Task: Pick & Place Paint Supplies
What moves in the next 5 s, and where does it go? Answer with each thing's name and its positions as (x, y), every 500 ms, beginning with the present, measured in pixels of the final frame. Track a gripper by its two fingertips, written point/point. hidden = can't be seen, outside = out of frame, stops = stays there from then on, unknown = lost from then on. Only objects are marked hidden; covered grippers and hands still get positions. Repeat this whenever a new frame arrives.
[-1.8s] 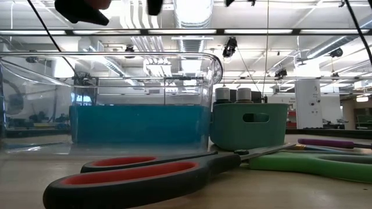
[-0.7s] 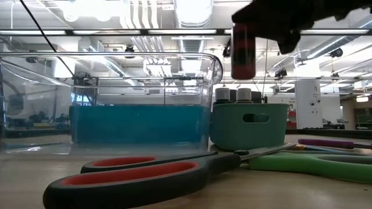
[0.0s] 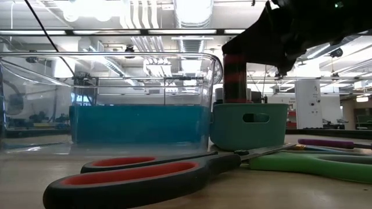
red paint bottle with white cap: (235, 76) (234, 86) (234, 96) (233, 105) (232, 107) (230, 110) (230, 111) stops
robot's right gripper: (224, 51)/(227, 57) (224, 61)/(227, 65) (221, 71)/(225, 75) (224, 79)/(228, 83) (222, 82)/(225, 85) (219, 84)/(223, 87) (219, 85)/(222, 88) (219, 89)/(222, 92) (217, 88)/(223, 93) stops

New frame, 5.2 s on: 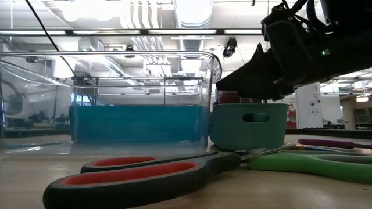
robot's right gripper: (217, 86)/(223, 91) (220, 88)/(225, 93) (223, 91)/(227, 94) (232, 87)/(236, 90) (249, 74)/(251, 79) (274, 25)/(271, 37) outside/(285, 10) outside outside outside outside

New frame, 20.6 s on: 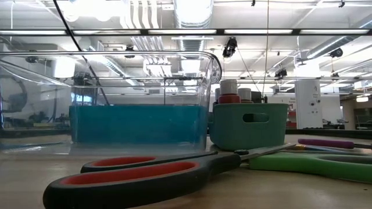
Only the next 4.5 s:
blue paint bottle with white cap: hidden hidden hidden hidden hidden hidden (270, 47) (264, 50) (263, 55) (286, 38)
robot's right gripper: outside outside outside outside outside outside outside (259, 22)/(257, 29) (250, 29)/(246, 35) outside/(281, 8)

